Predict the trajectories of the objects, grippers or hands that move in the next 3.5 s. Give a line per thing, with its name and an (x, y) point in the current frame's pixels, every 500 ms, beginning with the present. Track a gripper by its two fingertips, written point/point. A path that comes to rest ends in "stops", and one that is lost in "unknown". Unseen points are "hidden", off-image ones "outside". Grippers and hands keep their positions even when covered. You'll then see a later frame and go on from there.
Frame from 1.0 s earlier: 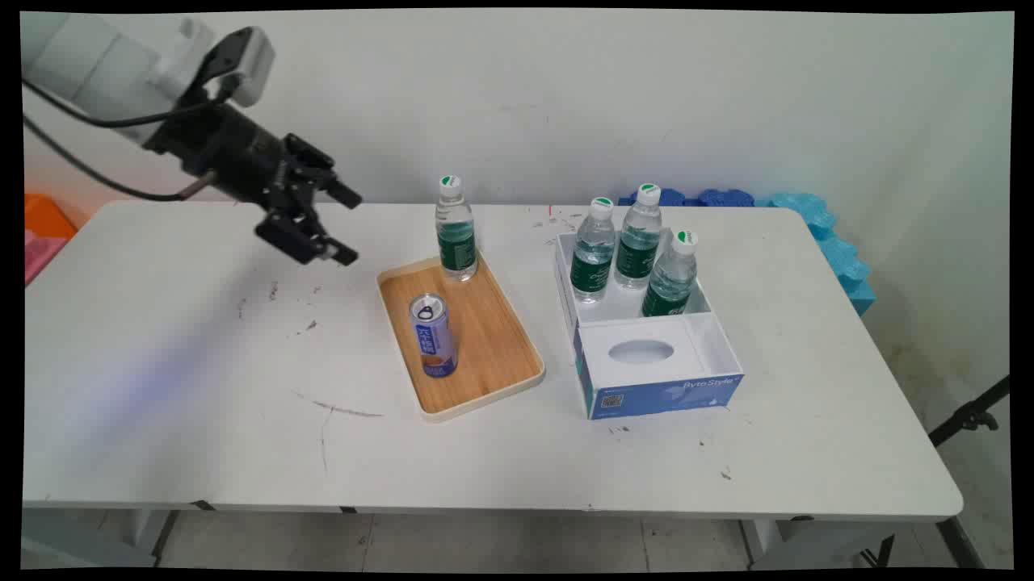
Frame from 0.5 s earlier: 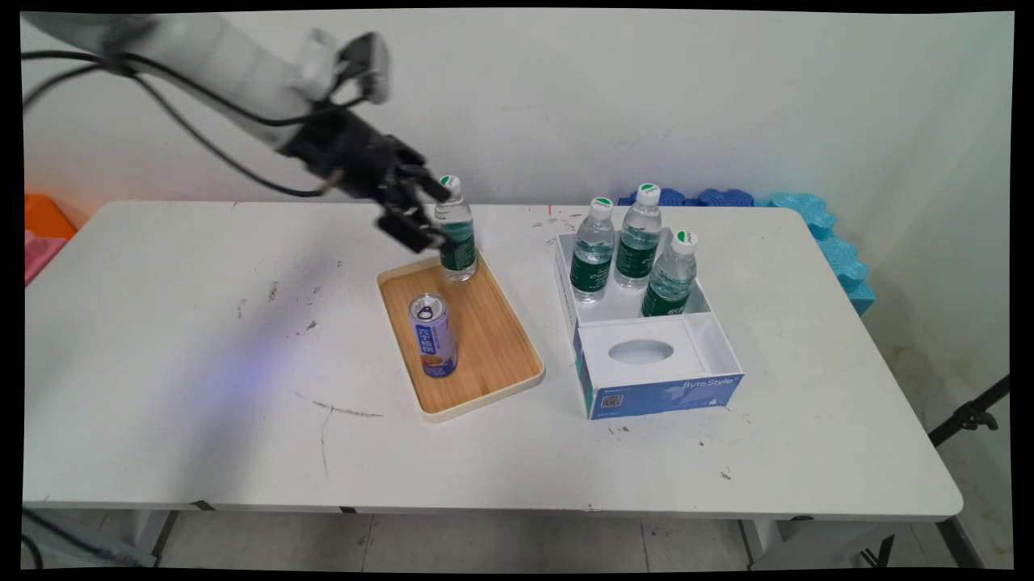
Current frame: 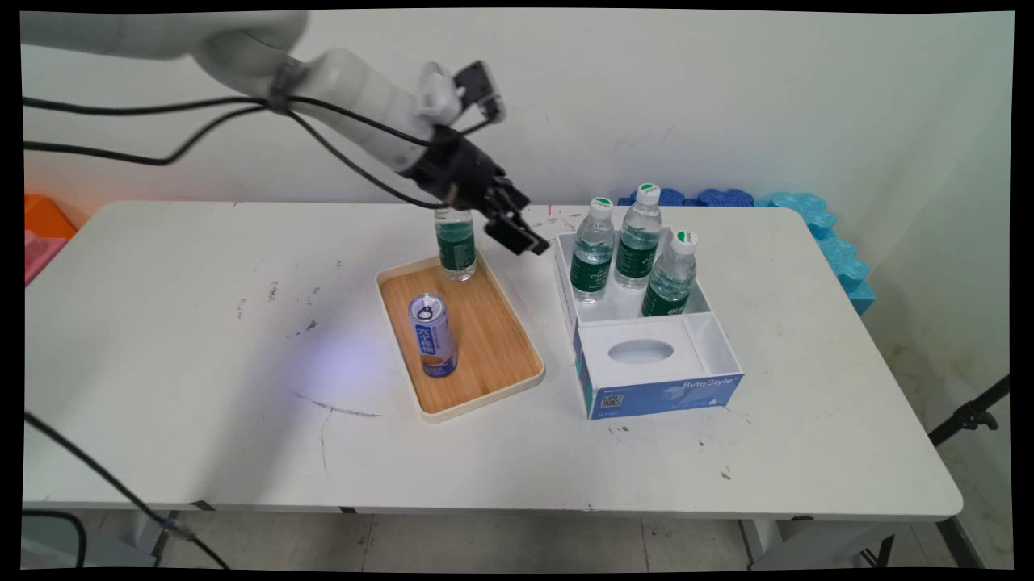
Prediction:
clear water bottle with green label: (593, 253) (593, 253) (593, 253) (596, 253) (600, 248) (597, 220) (535, 212) (498, 241)
robot gripper: (543, 249)/(528, 203) (579, 258)/(562, 217) (607, 267)/(589, 228) (613, 262)/(597, 230) (618, 255)/(604, 226) (616, 226)/(601, 197) (553, 219)/(543, 190) (512, 247)/(505, 217)

